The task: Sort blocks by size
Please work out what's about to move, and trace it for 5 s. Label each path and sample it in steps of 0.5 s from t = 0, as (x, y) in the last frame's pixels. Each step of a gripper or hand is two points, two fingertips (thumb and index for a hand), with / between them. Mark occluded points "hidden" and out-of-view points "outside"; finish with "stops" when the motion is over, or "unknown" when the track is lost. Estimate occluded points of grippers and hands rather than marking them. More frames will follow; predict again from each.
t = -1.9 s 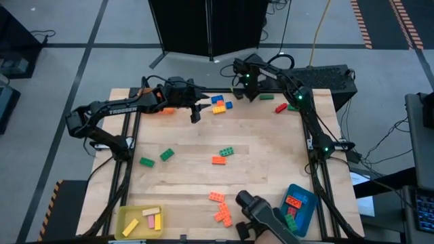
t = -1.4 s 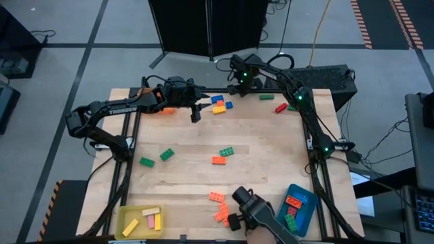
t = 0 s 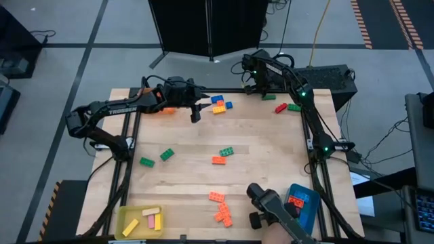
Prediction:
smooth green rectangular block: (269, 97) (257, 102) (245, 107) (245, 107) (245, 108) (243, 107) (238, 105) (233, 104) (229, 106) (217, 124) (210, 134)
human hand: (263, 222)/(279, 217) (256, 231)/(271, 225) outside (261, 222)/(287, 228) (265, 222)/(290, 229) (263, 222)/(289, 227) (260, 225)/(284, 229) (261, 233)/(283, 238) outside outside outside
robot's left gripper: (209, 97)/(211, 104) (209, 97)/(211, 104) (209, 97)/(211, 104) (207, 97)/(209, 104) (199, 102)/(201, 108) (193, 104)/(195, 110) (193, 103)/(194, 110) (192, 107)/(194, 114) (188, 110)/(190, 117) (198, 121)/(198, 128) (205, 127)/(204, 134)
robot's right gripper: (265, 96)/(265, 96) (252, 102)/(252, 102) (245, 101)/(245, 101) (244, 103)/(244, 98) (244, 107)/(244, 99) (247, 108)/(246, 100) (245, 109)/(245, 103) (242, 109)/(242, 106) (232, 110)/(232, 107) (219, 132)/(218, 129) (213, 139)/(212, 136)

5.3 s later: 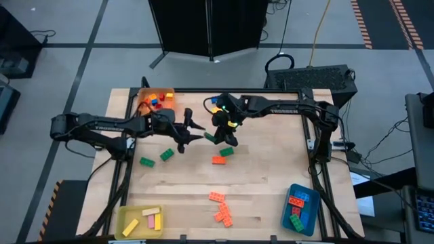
smooth green rectangular block: (211, 138) (211, 142) (211, 145) (210, 140) (205, 138) (176, 165) (149, 199) (142, 216) hidden hidden (142, 224)
robot's left gripper: (205, 130)/(204, 137) (210, 138)/(207, 144) (211, 142)/(209, 148) (210, 144)/(210, 146) (202, 135)/(201, 137) (173, 159)/(172, 162) (148, 192)/(148, 194) (144, 212)/(143, 214) (143, 210)/(143, 213) (144, 210)/(144, 214) (142, 208)/(140, 217)
robot's right gripper: (215, 143)/(214, 139) (214, 146)/(213, 143) (215, 149)/(214, 146) (215, 149)/(214, 146) (217, 143)/(216, 136) (210, 145)/(211, 138) (210, 146)/(211, 140) (210, 155)/(210, 148) (209, 165)/(209, 158) (206, 169)/(205, 162) (206, 171)/(205, 163)

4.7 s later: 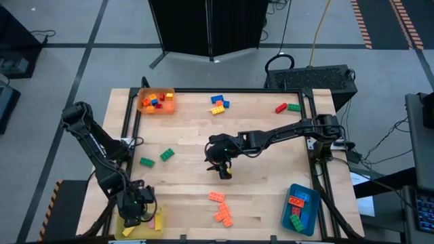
green studded brick: (167, 155) (167, 155) (167, 155) (167, 155) (167, 155) (167, 155) hidden hidden hidden hidden (180, 150)
robot's left gripper: (144, 209)/(144, 216) (149, 204)/(146, 214) (163, 164)/(164, 174) (160, 143)/(165, 151) (160, 139)/(168, 150) (158, 142)/(167, 152) (164, 146)/(172, 156) (168, 148)/(175, 158) (168, 150)/(174, 160) (172, 152)/(175, 157) (181, 146)/(183, 151)
robot's right gripper: (207, 170)/(205, 162) (206, 171)/(204, 163) (206, 159)/(206, 151) (207, 144)/(208, 136) (227, 142)/(226, 135) (222, 142)/(221, 135) (215, 132)/(215, 125) (214, 130)/(213, 123) (214, 131)/(214, 123) (203, 138)/(203, 132) (201, 147)/(202, 142)

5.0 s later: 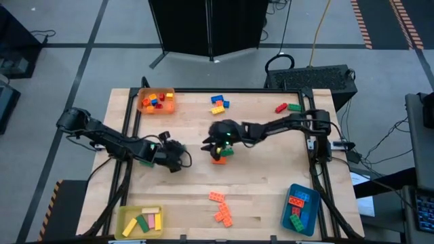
green studded brick: (180, 150) (193, 148) (193, 142) (195, 141) (197, 139) (202, 137) (212, 137) (242, 150) (259, 165) hidden hidden
robot's left gripper: (181, 146)/(183, 151) (194, 143)/(195, 149) (195, 138)/(196, 144) (195, 135)/(197, 141) (197, 134)/(198, 140) (195, 134)/(197, 142) (189, 132)/(191, 141) (189, 130)/(192, 140) (188, 127)/(192, 136) (191, 127)/(194, 136) (194, 128)/(197, 137)
robot's right gripper: (201, 147)/(202, 142) (203, 147)/(205, 144) (197, 142)/(200, 139) (195, 139)/(198, 135) (195, 141)/(197, 139) (196, 140)/(197, 138) (211, 139)/(212, 136) (242, 152)/(244, 148) (270, 180)/(271, 176) (294, 198)/(296, 194) (308, 207)/(311, 204)

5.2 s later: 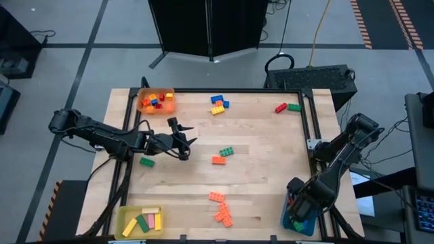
orange studded brick: (296, 201) hidden hidden hidden hidden (304, 209) stops
robot's left gripper: (194, 128)/(197, 137) (195, 129)/(198, 139) (195, 128)/(199, 138) (195, 128)/(198, 138) (194, 132)/(197, 142) (192, 134)/(196, 144) (174, 145)/(175, 155) (155, 158)/(153, 168) (153, 156)/(152, 165) (151, 154)/(149, 169) (149, 155)/(148, 167)
robot's right gripper: (307, 207)/(311, 204) (306, 206)/(313, 198) (301, 187)/(307, 180) (302, 206)/(308, 198) (307, 206)/(312, 198) (289, 190)/(293, 182) (267, 169)/(272, 161) (257, 169)/(262, 161) stops

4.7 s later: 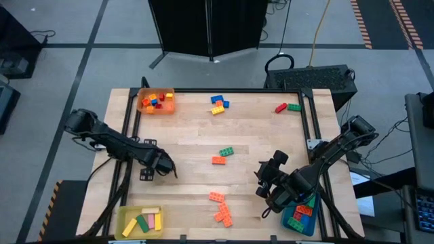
green studded brick: hidden hidden hidden hidden (197, 176) (202, 177) (209, 176) (214, 175) (214, 176) (217, 177) (232, 177)
robot's left gripper: (150, 154)/(148, 168) (149, 158)/(149, 166) (155, 159)/(155, 164) (174, 160)/(174, 165) (195, 167)/(194, 173) (205, 174)/(203, 180) (214, 173)/(211, 179) (217, 173)/(214, 178) (217, 173)/(215, 179) (219, 172)/(215, 179) (217, 163)/(213, 172)
robot's right gripper: (255, 170)/(260, 162) (255, 170)/(260, 162) (251, 173)/(256, 164) (246, 173)/(250, 164) (234, 172)/(237, 163) (224, 183)/(222, 173) (220, 180)/(217, 171) (215, 179)/(212, 171) (216, 180)/(213, 174) (217, 179)/(215, 174) (231, 177)/(229, 172)

